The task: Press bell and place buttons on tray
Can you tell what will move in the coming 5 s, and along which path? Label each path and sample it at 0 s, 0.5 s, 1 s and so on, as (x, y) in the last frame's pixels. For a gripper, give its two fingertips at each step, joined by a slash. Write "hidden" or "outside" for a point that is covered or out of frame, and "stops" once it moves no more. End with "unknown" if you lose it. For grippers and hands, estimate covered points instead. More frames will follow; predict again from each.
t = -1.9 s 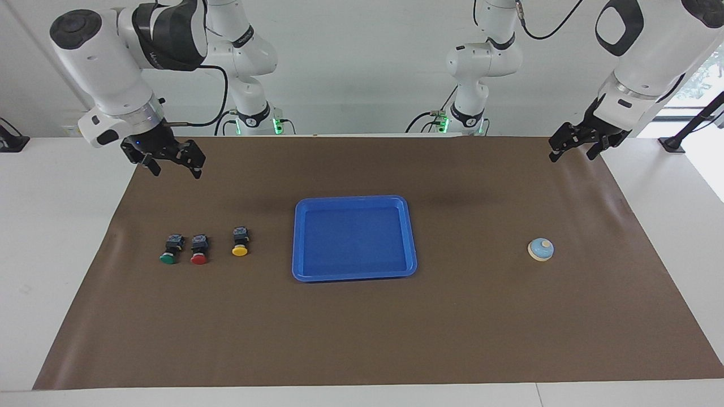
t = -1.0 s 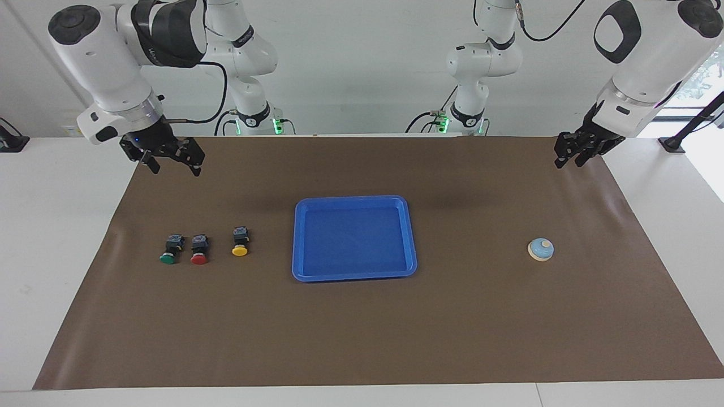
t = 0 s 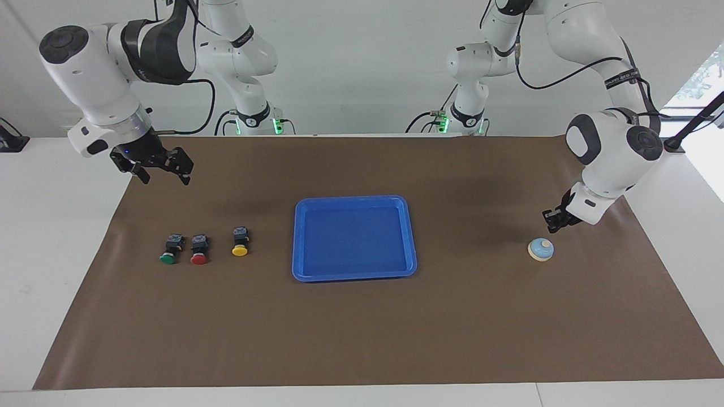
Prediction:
green push button: (171, 249) (171, 249) (171, 249) (171, 249) (171, 249) (171, 249) (200, 249) (270, 239) (319, 234) stops
robot's left gripper: (552, 229)/(552, 229) (546, 242)/(546, 242) (547, 239)/(547, 239) (557, 209)/(582, 206) (560, 155)/(595, 153) (555, 145)/(591, 143) (559, 145)/(595, 143) (558, 155)/(594, 153) stops
robot's right gripper: (149, 180)/(186, 182) (147, 201)/(183, 202) (157, 241)/(191, 242) (150, 242)/(182, 242) (157, 242)/(188, 243) (169, 245)/(182, 246) (196, 242)/(211, 242) (285, 229)/(299, 230) (314, 231)/(327, 231) (295, 226)/(326, 228) (196, 240)/(229, 240)

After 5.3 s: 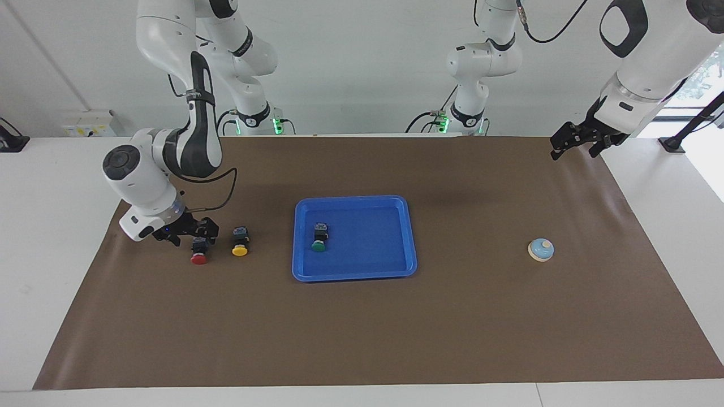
red push button: (199, 249) (199, 249) (218, 246) (271, 235) (343, 222) (352, 230) stops
robot's right gripper: (179, 243)/(212, 241) (178, 243)/(210, 240) (194, 245)/(208, 243) (272, 227)/(286, 228) (345, 213)/(359, 215) (346, 223)/(360, 225) (320, 223)/(350, 228) (226, 233)/(258, 235) (216, 237)/(247, 237) (224, 237)/(254, 236) (232, 238)/(255, 238)

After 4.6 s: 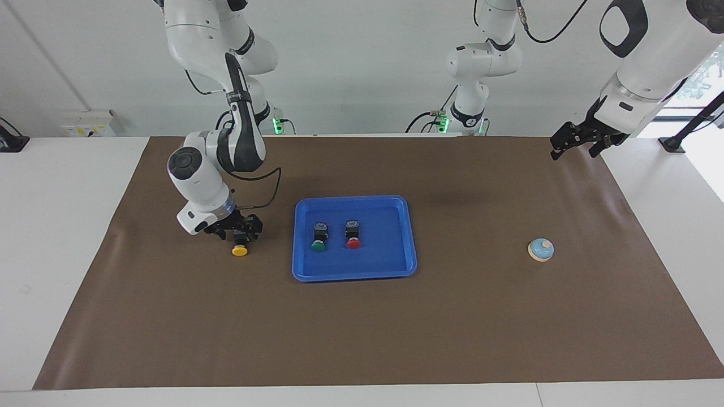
yellow push button: (241, 241) (242, 241) (289, 229) (338, 220) (370, 222) (374, 226) stops
robot's right gripper: (225, 237)/(255, 237) (236, 239)/(253, 238) (260, 233)/(273, 233) (334, 213)/(348, 215) (372, 221)/(384, 223) (371, 223)/(384, 225) (372, 222)/(384, 223) (367, 223)/(387, 222) (337, 218)/(369, 217) (274, 197)/(311, 194) (208, 176)/(248, 171)

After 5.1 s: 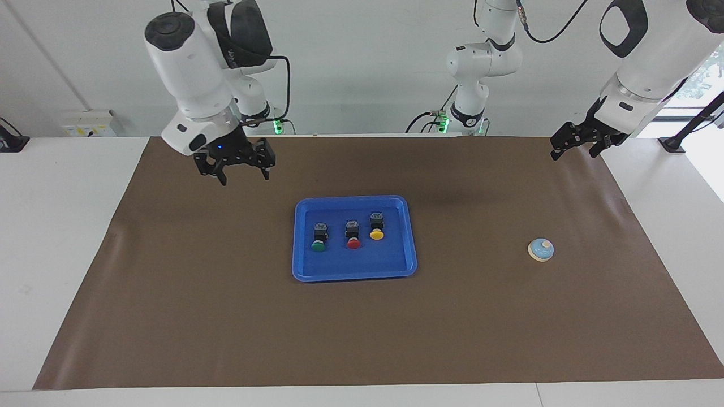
robot's left gripper: (556, 157)/(592, 155) (568, 170)/(585, 168) (565, 205)/(566, 205) (558, 237)/(558, 237) (548, 246)/(548, 246) (549, 245)/(549, 245) (561, 227)/(562, 227) (558, 199)/(572, 197) (551, 187)/(584, 183) (549, 175)/(583, 172) (555, 152)/(590, 149)
robot's right gripper: (199, 170)/(238, 166) (174, 163)/(214, 162) (170, 166)/(210, 165) stops

